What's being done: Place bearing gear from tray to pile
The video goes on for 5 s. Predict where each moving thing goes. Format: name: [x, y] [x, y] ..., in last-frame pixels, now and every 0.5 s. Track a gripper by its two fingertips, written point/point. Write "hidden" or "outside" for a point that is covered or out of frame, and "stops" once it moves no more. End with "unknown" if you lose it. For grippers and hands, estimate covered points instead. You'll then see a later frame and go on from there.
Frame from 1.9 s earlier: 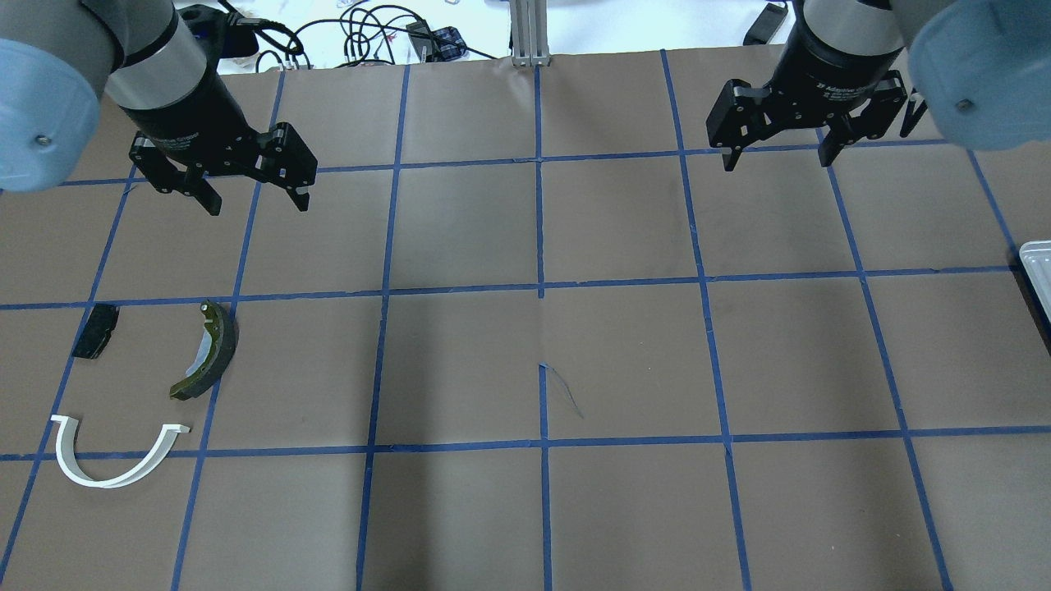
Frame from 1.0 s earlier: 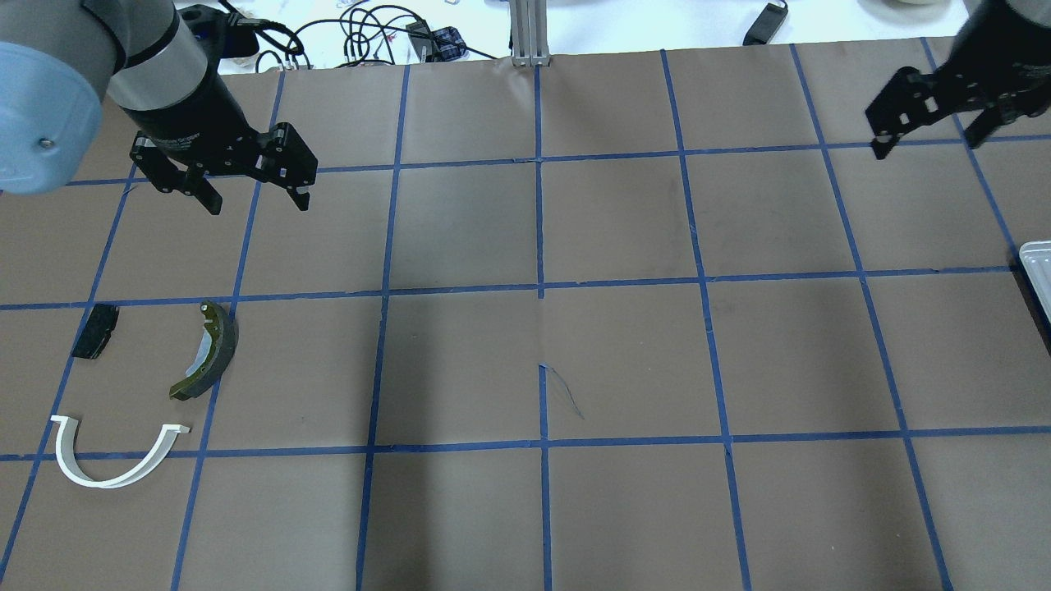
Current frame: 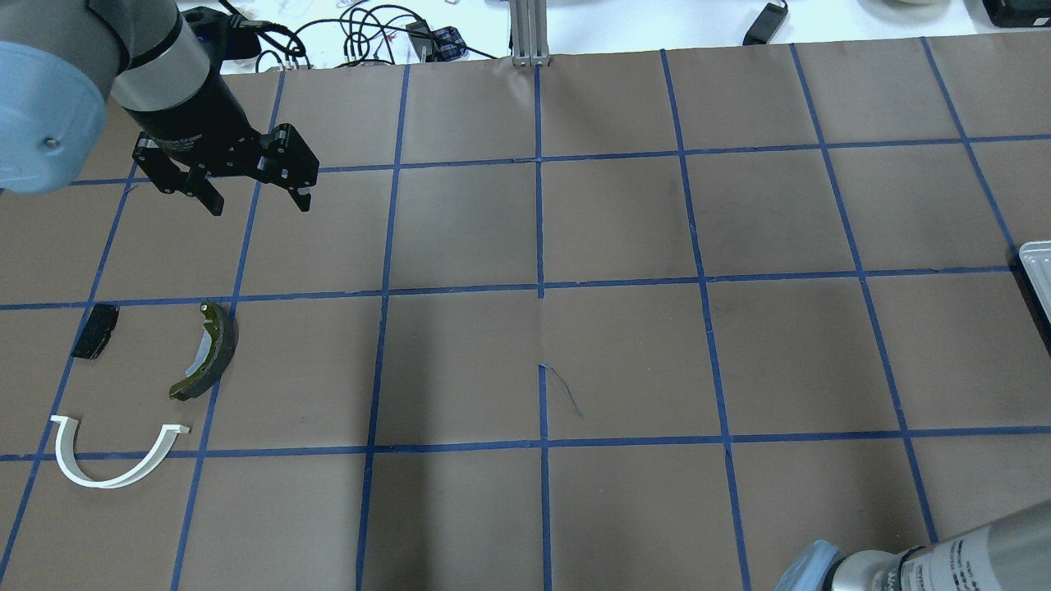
small black bearing gear: hidden hidden hidden hidden hidden hidden hidden [869, 206] [674, 217] [547, 268] [505, 297]
robot's right gripper: outside outside outside outside outside outside outside [878, 189]/[895, 187] [665, 214]/[681, 213] [548, 273]/[563, 273] [513, 300]/[530, 300]

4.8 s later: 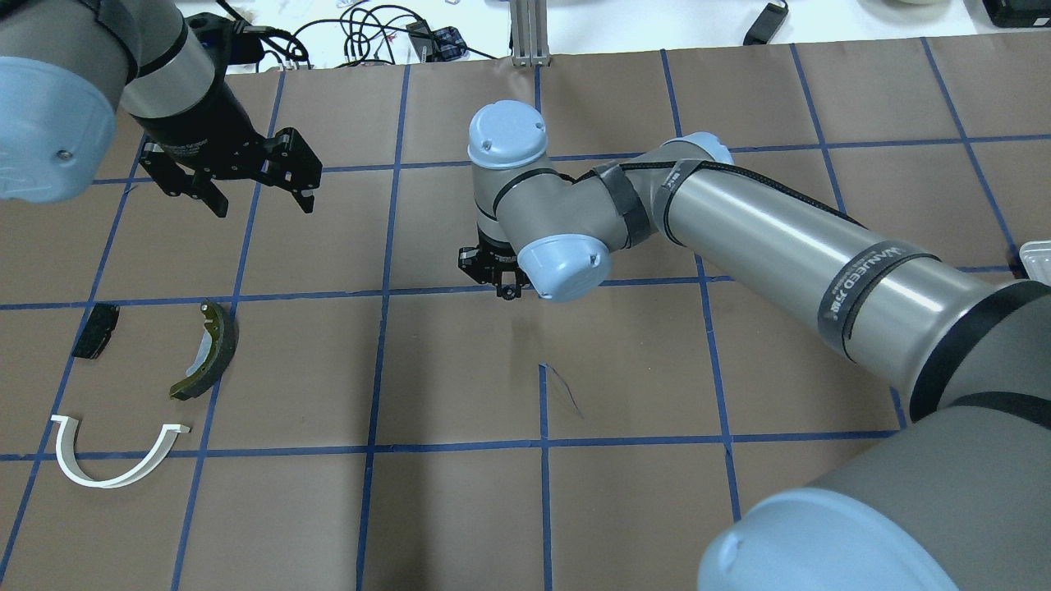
small black bearing gear: [507, 292] [500, 306] [499, 307] [499, 307] [499, 307] [499, 307] [499, 307] [499, 307] [494, 301] [458, 279] [338, 250]
robot's left gripper: [225, 210]/[305, 206] [229, 198]/[307, 193] [258, 204]/[332, 199] [364, 226]/[432, 224] [425, 267]/[485, 267] [451, 292]/[508, 294] [464, 302]/[516, 304] [470, 307]/[513, 308] [481, 308]/[501, 309] [460, 277]/[475, 277] [348, 227]/[363, 226]
robot's right gripper: [517, 294]/[532, 294] [506, 289]/[554, 287] [642, 208]/[703, 197] [846, 162]/[914, 149] [1019, 186]/outside outside outside outside outside outside outside

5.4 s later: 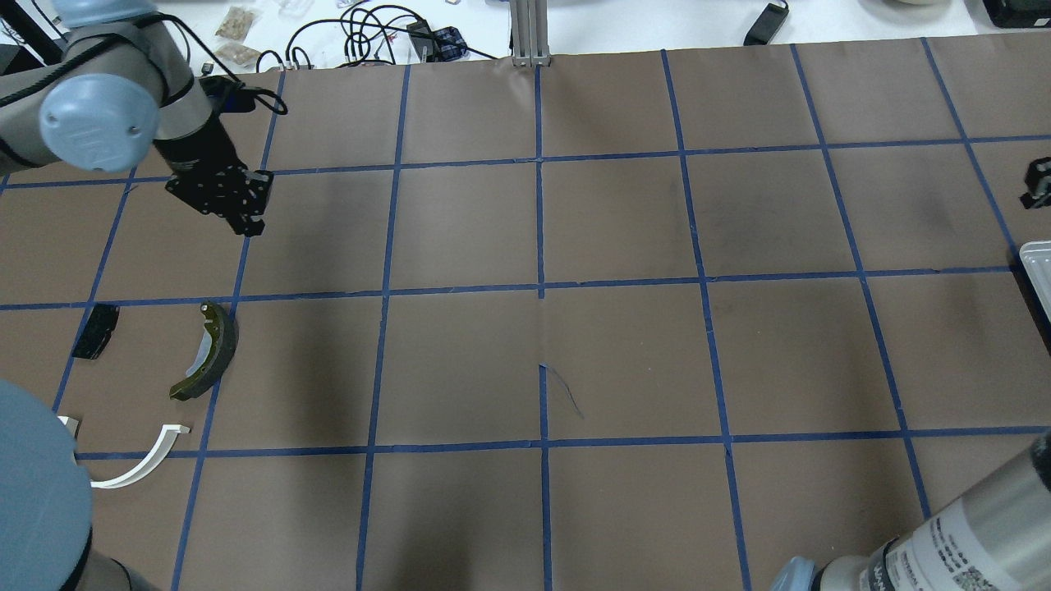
small black bearing gear: [250, 228] [193, 270] [142, 310] [157, 331] [167, 341] [171, 345] [171, 345] [171, 345] [171, 345] hidden hidden
small black bearing gear: [1030, 202] [813, 211] [603, 225] [512, 289] [499, 310] stops
robot's left gripper: [241, 231]/[257, 231] [145, 277]/[161, 276] [129, 315]/[143, 314] [146, 338]/[159, 337] [151, 344]/[166, 344] [123, 332]/[172, 331] [122, 256]/[183, 255] [276, 222]/[339, 223] [405, 256]/[464, 258] [453, 303]/[511, 307] [465, 315]/[519, 319]
robot's right gripper: outside [813, 169]/[830, 168] [609, 229]/[624, 227] [514, 298]/[529, 295] [505, 293]/[532, 288] [592, 199]/[656, 189] [701, 154]/[783, 148] [708, 152]/[794, 151] [719, 155]/[807, 151] [725, 155]/[812, 150] [729, 153]/[817, 148]

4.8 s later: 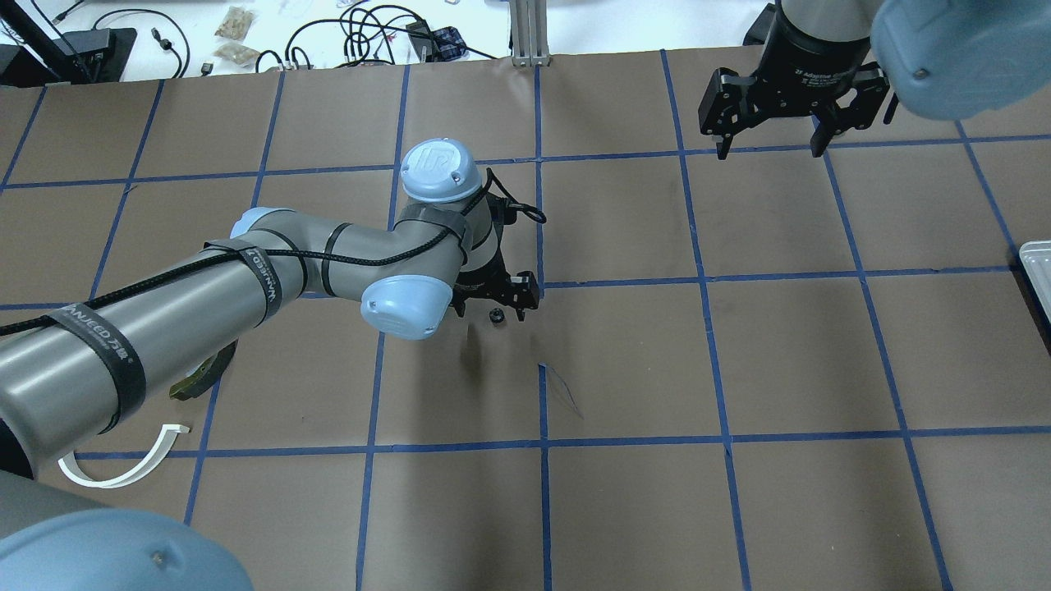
small black bearing gear: [498, 315] [498, 315] [457, 285] [412, 251] [326, 242] [183, 266] [117, 291] [131, 317] [145, 342] [149, 347] [149, 349]
robot's left gripper: [462, 313]/[518, 317] [470, 318]/[516, 321] [483, 320]/[505, 321] [459, 281]/[474, 281] [307, 218]/[322, 217] [130, 250]/[145, 248] [104, 302]/[117, 301] [122, 331]/[135, 332] [132, 346]/[144, 347] stops

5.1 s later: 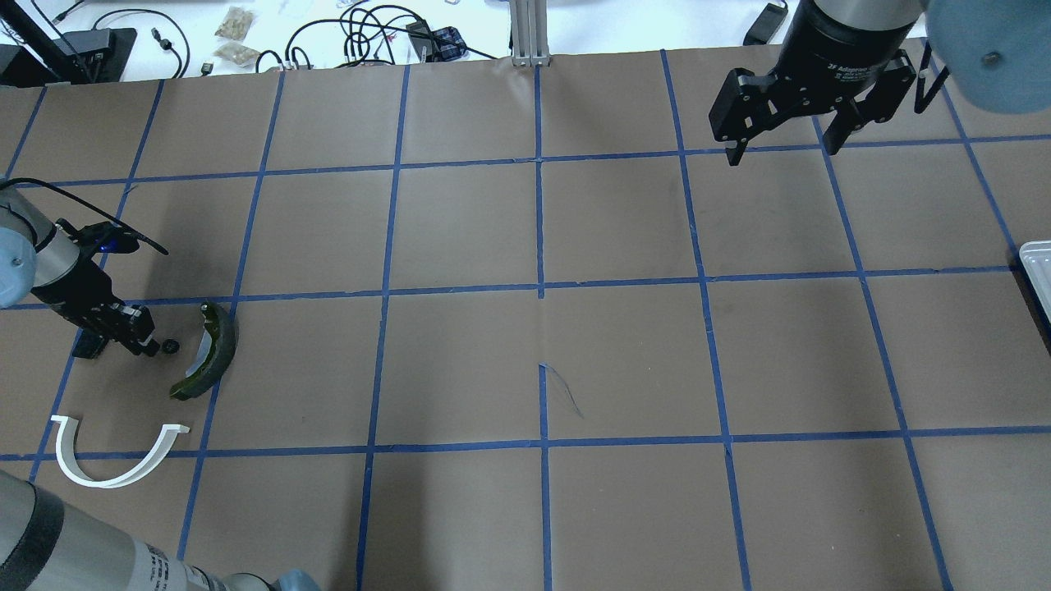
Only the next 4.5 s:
robot's left gripper: [135, 353]/[147, 354] [134, 353]/[147, 354] [123, 346]/[150, 349] [94, 293]/[139, 294] [100, 193]/[168, 192] [182, 160]/[259, 156] [244, 166]/[324, 165] [248, 207]/[329, 207] [245, 228]/[326, 229] [224, 231]/[307, 235]

